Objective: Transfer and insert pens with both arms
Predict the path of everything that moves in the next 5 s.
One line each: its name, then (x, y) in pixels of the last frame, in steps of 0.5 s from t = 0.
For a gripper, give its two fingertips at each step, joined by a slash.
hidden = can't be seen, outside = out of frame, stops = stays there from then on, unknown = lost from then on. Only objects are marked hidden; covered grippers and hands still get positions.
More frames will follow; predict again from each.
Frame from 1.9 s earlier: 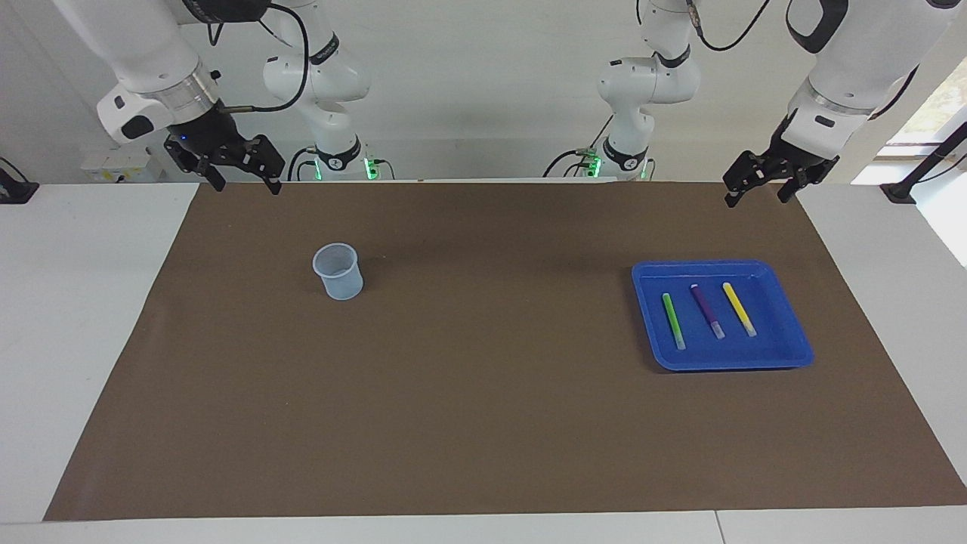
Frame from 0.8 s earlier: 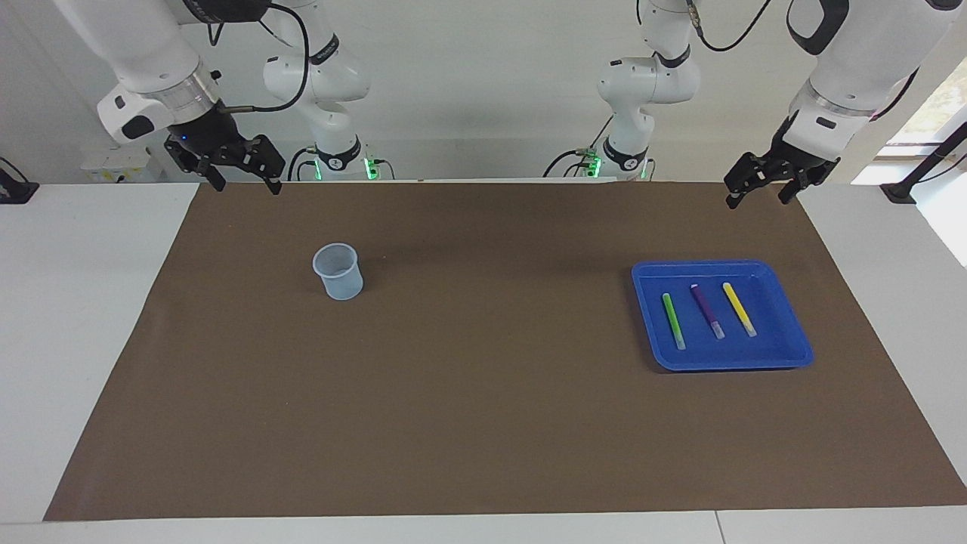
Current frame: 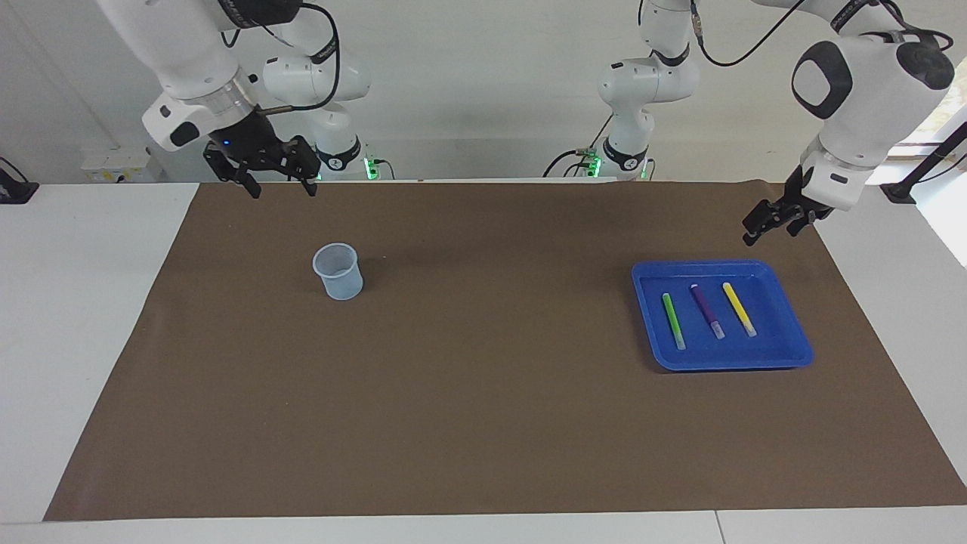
yellow pen: (739, 310) (739, 310) (739, 310) (740, 310) (743, 309) (743, 304) (704, 279) (599, 216) (573, 204) stops
robot's left gripper: (751, 247)/(791, 238) (746, 306)/(783, 299) (731, 320)/(762, 316) (734, 320)/(756, 317) (744, 320)/(751, 320) (739, 310)/(746, 309) (680, 256)/(684, 251) (605, 224)/(606, 217) (583, 218)/(584, 211) (577, 215)/(578, 209) (575, 214)/(576, 207)
robot's right gripper: (269, 195)/(322, 192) (343, 203)/(387, 195) (405, 205)/(444, 196) (451, 196)/(490, 187) (462, 194)/(500, 185) (486, 196)/(524, 188) (503, 189)/(538, 181) (531, 180)/(565, 169) (533, 180)/(566, 168) (539, 188)/(565, 179) (545, 192)/(563, 185)

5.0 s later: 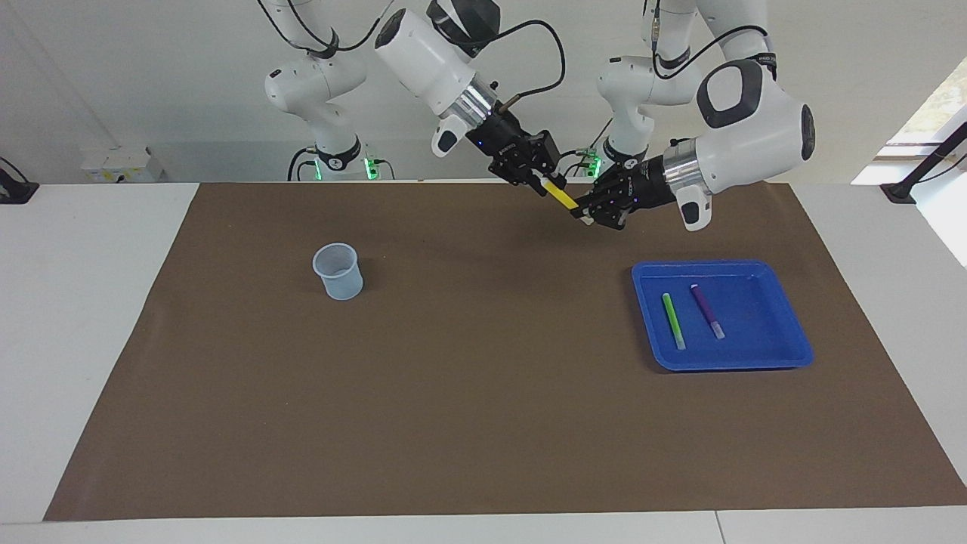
yellow pen: (567, 201) (567, 201) (540, 208) (422, 221) (347, 228) (331, 237) (330, 242) (333, 257) (335, 272) stops
purple pen: (707, 311) (707, 311) (707, 311) (707, 311) (707, 311) (707, 311) (707, 311) (707, 311) (706, 308) (697, 285) (649, 245)
robot's left gripper: (575, 214)/(576, 207) (576, 214)/(577, 207) (571, 220)/(574, 197) (626, 244)/(636, 214) (696, 285)/(718, 266) (711, 313)/(744, 303) (696, 324)/(730, 316) (705, 323)/(720, 320) (707, 321)/(713, 320) (709, 303)/(715, 300) (659, 258)/(662, 253)
robot's right gripper: (545, 192)/(564, 185) (551, 191)/(558, 189) (537, 197)/(544, 195) (419, 213)/(427, 211) (339, 224)/(348, 221) (324, 234)/(332, 231) (324, 238)/(332, 236) (320, 240)/(331, 237) (319, 235)/(361, 220) (424, 217)/(465, 205) (455, 207)/(491, 199)

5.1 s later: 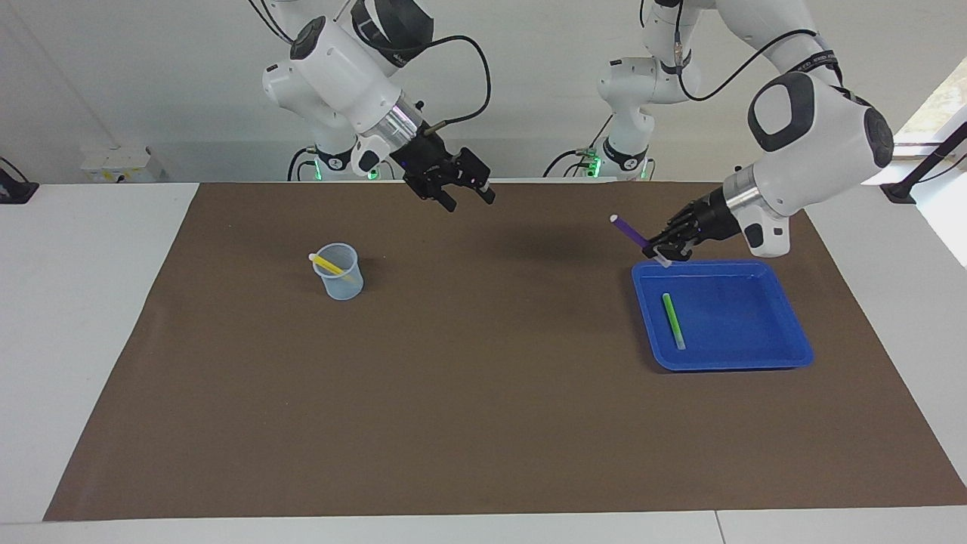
purple pen: (639, 240) (572, 211) (524, 204) (520, 204) (517, 203) (474, 203) (348, 220) (344, 242) (339, 264) (338, 276) (338, 277)
robot's left gripper: (649, 254)/(651, 248) (573, 225)/(574, 219) (531, 218)/(532, 212) (524, 217)/(524, 211) (524, 216)/(525, 210) (523, 221)/(525, 204) (579, 249)/(581, 219) (650, 272)/(652, 245) (681, 286)/(695, 265) (674, 312)/(707, 301) (669, 334)/(701, 328)
robot's right gripper: (455, 207)/(491, 200) (461, 203)/(494, 198) (485, 194)/(520, 185) (495, 194)/(523, 186) (503, 194)/(511, 192) (421, 194)/(430, 192) (337, 215)/(346, 212) (327, 224)/(336, 221) (318, 230)/(338, 224) (297, 223)/(343, 209) (306, 213)/(350, 194)

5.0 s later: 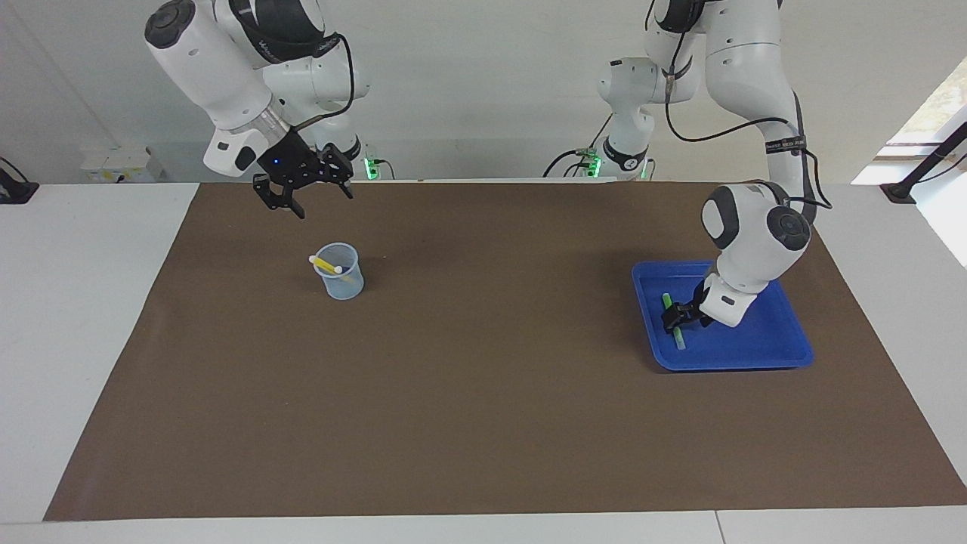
green pen: (674, 320) (674, 320) (676, 320) (681, 303) (667, 264) (587, 216) (555, 193) (535, 184) (532, 183) (522, 183) (449, 187)
robot's left gripper: (669, 334)/(701, 328) (670, 334)/(695, 330) (678, 334)/(685, 333) (686, 325)/(693, 324) (676, 277)/(679, 272) (592, 223)/(592, 216) (561, 206)/(560, 200) (540, 197)/(539, 191) (541, 197)/(541, 191) (538, 196)/(538, 190) (564, 216)/(565, 187)
robot's right gripper: (306, 213)/(350, 194) (319, 212)/(362, 193) (349, 205)/(392, 189) (388, 199)/(428, 181) (419, 183)/(454, 169) (480, 170)/(513, 157) (501, 171)/(533, 157) (510, 172)/(544, 153) (517, 176)/(537, 166) (517, 175)/(525, 171) (440, 178)/(449, 174)

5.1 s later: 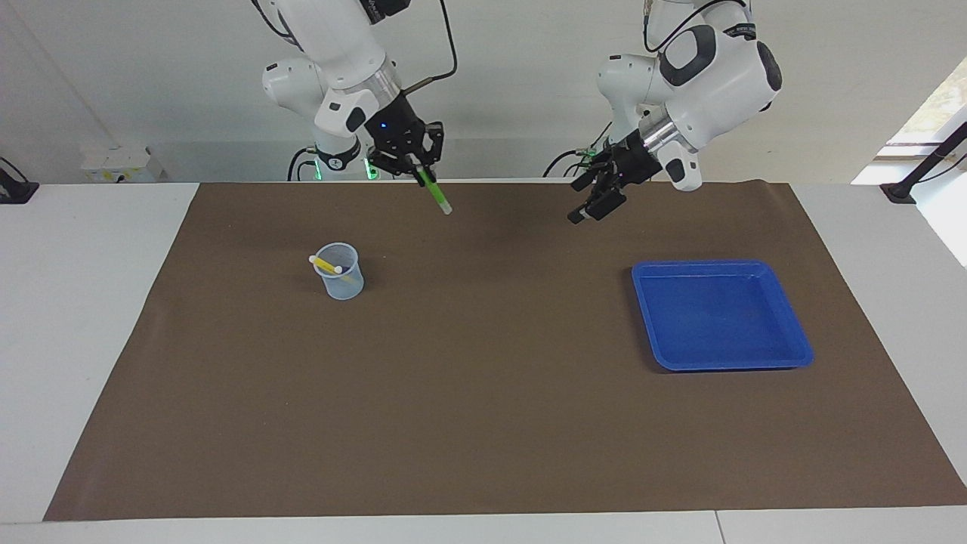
green pen: (434, 187) (357, 207) (334, 232) (336, 243) (339, 267) stops
robot's left gripper: (571, 218)/(573, 189) (639, 231)/(653, 208) (703, 207)/(745, 194) (714, 179)/(764, 176) (715, 203)/(764, 198) (717, 191)/(766, 187) stops
robot's right gripper: (427, 181)/(436, 177) (348, 202)/(357, 199) (327, 227)/(335, 223) (329, 233)/(337, 230) (319, 237)/(345, 226) (289, 202)/(338, 185) (258, 164)/(312, 150) (260, 167)/(314, 153) (241, 166)/(297, 156) (225, 185)/(280, 180) (222, 189)/(278, 185)

